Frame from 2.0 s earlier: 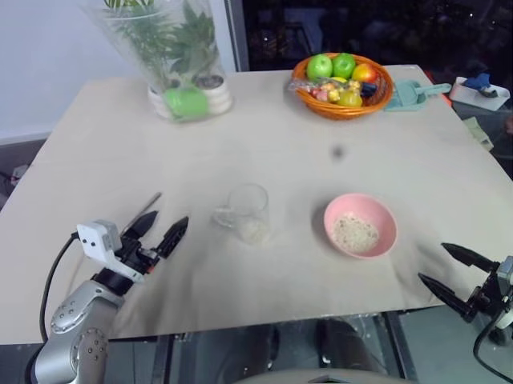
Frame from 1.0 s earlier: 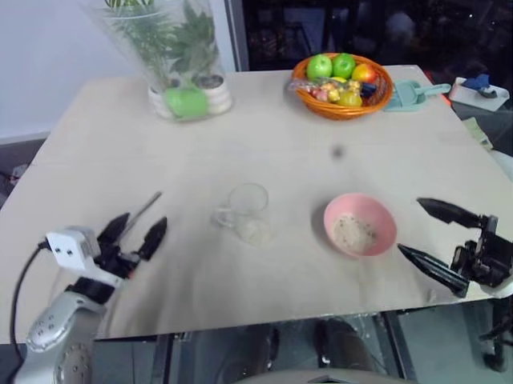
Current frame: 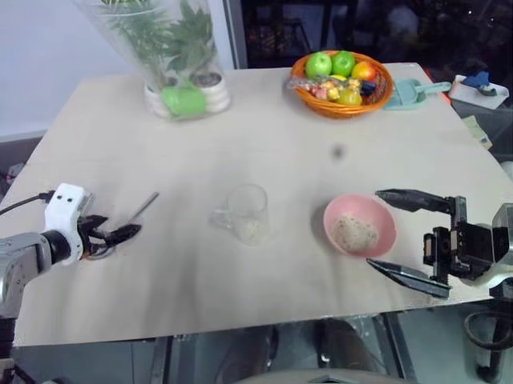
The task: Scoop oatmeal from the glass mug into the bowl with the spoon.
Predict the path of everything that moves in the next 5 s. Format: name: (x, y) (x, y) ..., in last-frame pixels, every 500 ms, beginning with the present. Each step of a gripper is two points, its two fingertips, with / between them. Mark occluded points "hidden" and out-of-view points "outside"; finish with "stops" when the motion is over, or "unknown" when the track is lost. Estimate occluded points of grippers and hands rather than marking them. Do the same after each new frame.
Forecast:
metal spoon: (125, 226) (116, 223) (137, 220) (175, 176) (220, 123) (261, 94) (277, 90) (279, 91) (317, 95) (319, 96) (322, 94)
glass mug: (247, 214) (247, 214) (247, 214) (245, 214) (243, 215) (240, 214) (232, 215) (232, 215) (229, 217) (236, 215) (235, 215)
left gripper: (108, 218)/(142, 226) (125, 218)/(127, 220) (143, 214)/(145, 217) (180, 171)/(182, 174) (222, 120)/(224, 125) (261, 93)/(264, 98) (274, 90)/(277, 95) (272, 86)/(286, 114) (183, 167)/(205, 179) (189, 212)/(207, 223) (211, 207)/(217, 215)
right gripper: (366, 259)/(375, 193) (366, 250)/(374, 185) (366, 242)/(377, 178) (353, 184)/(371, 135) (334, 115)/(363, 85) (298, 81)/(325, 74) (281, 60)/(292, 64) (290, 64)/(298, 66) (332, 72)/(338, 71) (333, 73)/(339, 72) (337, 71)/(342, 70)

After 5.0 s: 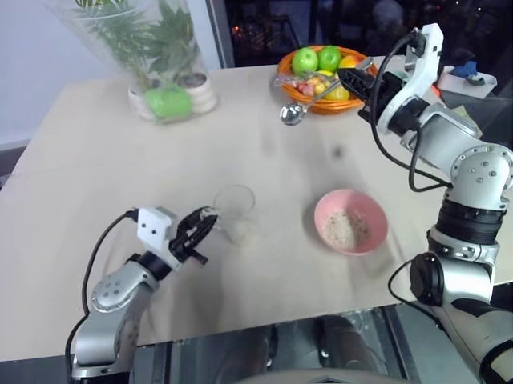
metal spoon: (322, 94) (321, 98) (298, 85) (298, 122) (304, 134) (314, 134) (333, 125) (353, 131) (369, 144) (379, 151) (396, 161)
glass mug: (235, 215) (236, 218) (238, 165) (270, 153) (287, 149) (300, 146) (306, 148) (311, 156) (315, 165) stops
left gripper: (211, 207)/(217, 215) (218, 196)/(222, 200) (211, 147)/(216, 153) (244, 136)/(248, 142) (262, 130)/(267, 135) (276, 123)/(281, 128) (284, 123)/(288, 128) (293, 131)/(297, 135) (300, 137)/(304, 142) (304, 135)/(308, 140) (305, 136)/(309, 141)
right gripper: (337, 71)/(342, 70) (336, 75)/(341, 74) (310, 56)/(317, 54) (295, 107)/(301, 103) (298, 125)/(304, 121) (312, 123)/(317, 120) (340, 107)/(345, 105) (366, 112)/(372, 110) (388, 125)/(394, 123) (402, 133)/(407, 132) (422, 144)/(427, 143)

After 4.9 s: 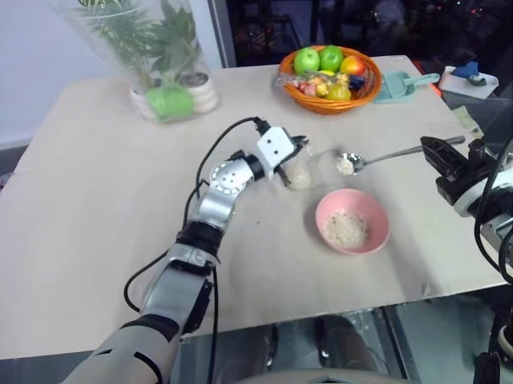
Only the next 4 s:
metal spoon: (394, 155) (403, 182) (400, 196) (407, 158) (359, 143) (299, 155) (251, 156) (203, 156) (202, 156)
glass mug: (313, 167) (313, 167) (311, 164) (308, 161) (304, 156) (281, 153) (236, 155) (192, 156) (190, 157)
left gripper: (305, 136)/(309, 141) (306, 135)/(310, 139) (303, 132)/(307, 137) (294, 129)/(298, 134) (289, 126)/(293, 130) (261, 128)/(266, 132) (216, 138)/(223, 142) (170, 148)/(180, 151) (162, 177)/(187, 183)
right gripper: (421, 139)/(426, 138) (427, 165)/(432, 164) (410, 179)/(416, 175) (418, 139)/(424, 134) (368, 125)/(374, 120) (326, 144)/(344, 127) (346, 183)/(368, 152) (367, 221)/(391, 177) (404, 231)/(429, 202)

